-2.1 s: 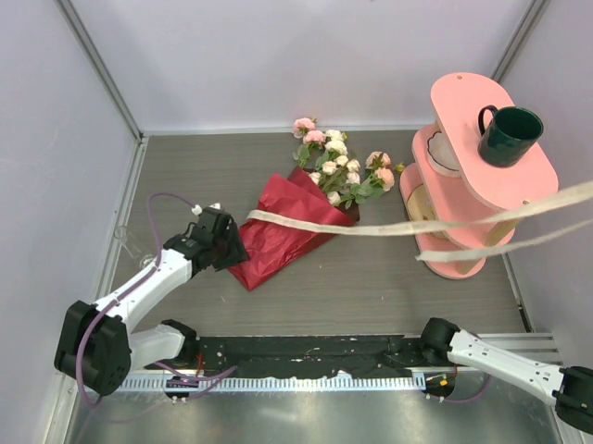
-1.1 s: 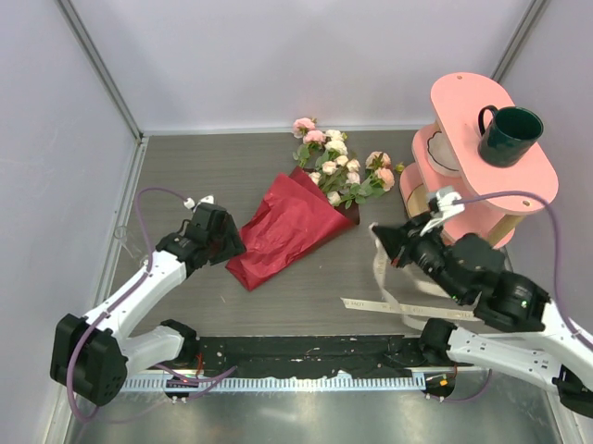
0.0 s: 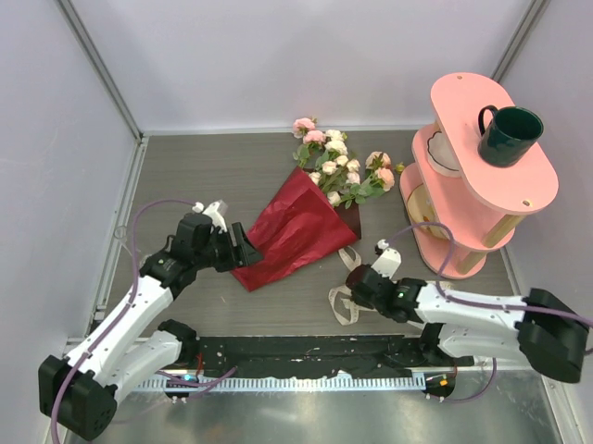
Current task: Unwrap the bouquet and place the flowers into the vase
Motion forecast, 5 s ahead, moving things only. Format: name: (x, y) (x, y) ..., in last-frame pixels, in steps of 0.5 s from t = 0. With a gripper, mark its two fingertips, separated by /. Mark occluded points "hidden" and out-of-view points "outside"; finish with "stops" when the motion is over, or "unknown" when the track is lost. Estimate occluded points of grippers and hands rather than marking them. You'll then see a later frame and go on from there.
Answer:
cream ribbon: (366, 296) (369, 296) (391, 296) (409, 298) (415, 300) (415, 298) (419, 298) stops
red and maroon wrapping paper: (295, 231) (296, 232) (298, 235) (302, 241) (306, 251) (306, 252) (300, 247) (291, 240) (285, 238) (275, 244) (269, 252)
left gripper: (263, 256)/(258, 261) (270, 253)/(265, 259) (271, 249)/(268, 254) (272, 247)/(269, 251) (276, 250)/(272, 255) (276, 260)/(272, 264) (279, 264)/(275, 268) (271, 230)/(266, 234) (246, 213)/(236, 227) (242, 215)/(224, 233) (260, 223)/(248, 233)
right gripper: (348, 277)/(348, 283) (349, 276)/(352, 283) (376, 276)/(381, 282) (384, 254)/(390, 262) (384, 248)/(390, 260) (341, 236)/(342, 263) (286, 203)/(283, 224) (280, 210)/(287, 223) (277, 234)/(285, 257) (246, 266)/(249, 284) (272, 258)/(280, 266)

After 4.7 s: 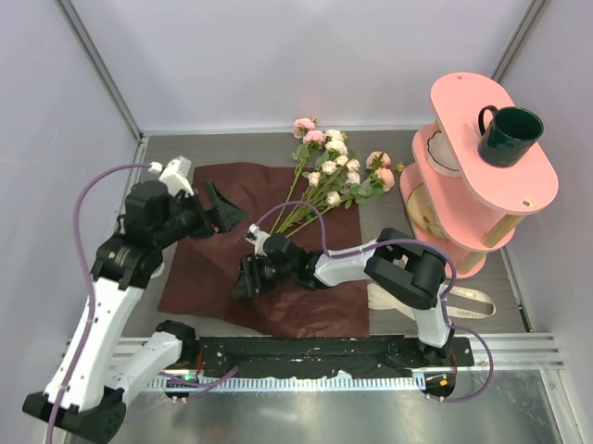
peach rose stem: (345, 198) (345, 198) (345, 198) (345, 196) (348, 184) (304, 165) (258, 146) (233, 162) (159, 153) (65, 141) (12, 150)
left gripper: (247, 215)/(228, 230) (271, 231)/(267, 236) (284, 248)/(280, 251) (282, 248)/(278, 252) (280, 249)/(276, 253) (274, 239)/(269, 245) (268, 229)/(261, 235) (267, 221)/(262, 226) (216, 191)/(212, 196) (115, 162)/(113, 168) (28, 155)/(26, 160)
right gripper: (233, 290)/(235, 298) (309, 226)/(322, 236) (314, 215)/(329, 230) (324, 204)/(333, 218) (334, 193)/(337, 200) (307, 196)/(309, 201) (278, 200)/(279, 204) (264, 220)/(265, 225) (282, 206)/(292, 224) (308, 183)/(322, 214) (316, 184)/(327, 215)

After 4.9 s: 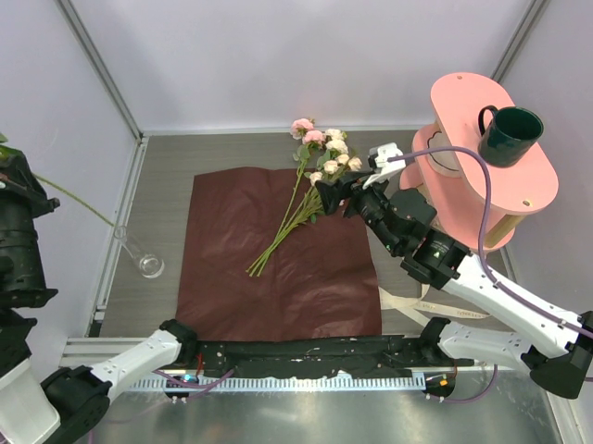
peach rose stem: (9, 153) (37, 130) (39, 133) (46, 140) (49, 157) (55, 164) (62, 174) (68, 191) (70, 207) (63, 202) (61, 198)
left gripper: (24, 155)/(22, 161) (63, 151)/(59, 155) (67, 155)/(63, 160) (77, 164)/(72, 168) (88, 177)/(84, 182) (94, 184)/(90, 189) (98, 194)/(94, 199) (101, 205)/(96, 210) (109, 200)/(89, 219) (124, 186)/(69, 236) (135, 210)/(112, 246)
right gripper: (316, 183)/(327, 215) (314, 188)/(326, 218) (314, 188)/(326, 219) (314, 190)/(326, 220) (315, 191)/(326, 221) (315, 193)/(327, 224) (315, 197)/(327, 227) (314, 202)/(326, 231) (313, 205)/(325, 233) (309, 209)/(322, 236) (302, 216)/(314, 240)

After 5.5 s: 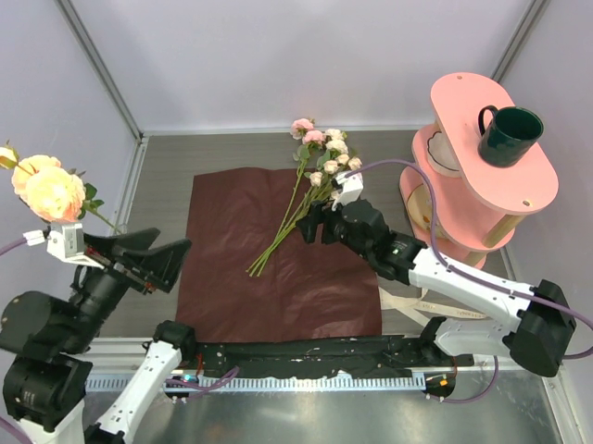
peach rose stem: (70, 201) (72, 205) (87, 196) (97, 192) (94, 195) (89, 196) (83, 196) (81, 196) (82, 196) (85, 195) (88, 195)
pink rose stem: (296, 179) (296, 179) (296, 179) (295, 179) (293, 179) (279, 161) (257, 127) (222, 111) (178, 110) (121, 121) (60, 177)
left gripper: (158, 231)/(191, 242) (223, 167)/(234, 192) (268, 164)/(274, 175) (256, 187)/(264, 204) (213, 191)/(224, 224) (210, 187)/(224, 221) (239, 178)/(254, 199) (244, 168)/(257, 182) (228, 158)/(237, 169) (194, 152)/(199, 160) (114, 179)/(116, 188)
right gripper: (297, 221)/(309, 243) (309, 215)/(322, 230) (295, 187)/(307, 199) (282, 174)/(291, 183) (285, 180)/(292, 187) (283, 178)/(288, 184) (277, 171)/(280, 175) (273, 173)/(272, 182) (270, 183)/(264, 203) (274, 192)/(261, 220) (286, 200)/(281, 225)

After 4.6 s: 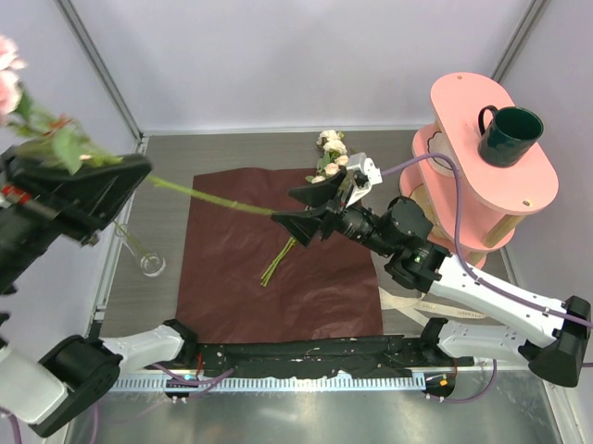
peach rose stem: (88, 195) (88, 196) (89, 196) (89, 196) (89, 196) (89, 196) (90, 195) (89, 196) (90, 195) (96, 187) (99, 186)
pink rose stem: (79, 151) (52, 187) (26, 223) (5, 237) (0, 218) (2, 202) (10, 186) (12, 185) (27, 193) (40, 200) (50, 208)
left gripper: (146, 158)/(152, 167) (101, 188)/(102, 196) (56, 217)/(52, 224) (16, 225)/(11, 232) (1, 211)/(0, 217) (0, 198)/(0, 203) (9, 179)/(6, 186) (10, 177)/(6, 184) (31, 188)/(25, 194) (54, 197)/(48, 203) (75, 209)/(70, 215)
right gripper: (288, 191)/(271, 216) (285, 204)/(284, 229) (282, 216)/(297, 241) (280, 223)/(305, 249) (282, 223)/(307, 249) (285, 223)/(310, 249) (288, 224)/(313, 250) stops

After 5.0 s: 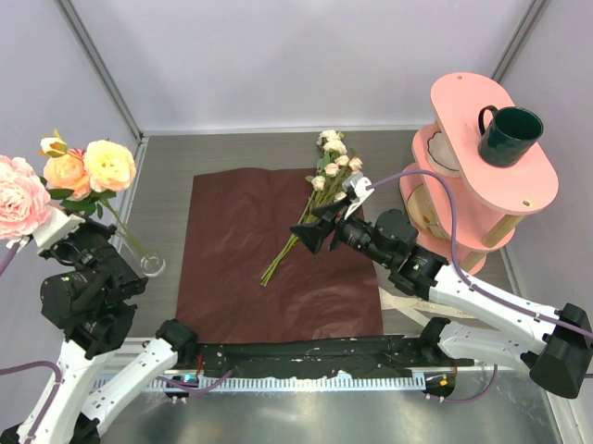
white rose stem: (313, 192) (313, 192) (313, 192) (313, 192) (313, 192) (313, 192) (313, 192) (312, 192) (296, 169) (279, 154) (270, 165)
left gripper: (77, 211)/(72, 216) (89, 212)/(84, 218) (94, 207)/(37, 256) (88, 221)/(24, 273) (153, 229)/(138, 262) (233, 237)/(247, 248) (255, 248)/(261, 253) (253, 254)/(259, 259) (253, 256)/(258, 260) (260, 240)/(265, 245) (273, 208)/(279, 213)
right gripper: (290, 228)/(315, 253) (291, 231)/(315, 255) (291, 231)/(315, 256) (289, 232)/(314, 256) (295, 224)/(312, 243) (308, 213)/(317, 226) (306, 204)/(314, 214) (301, 201)/(308, 208) (289, 180)/(294, 184) (280, 173)/(282, 178) (282, 198)/(283, 201)

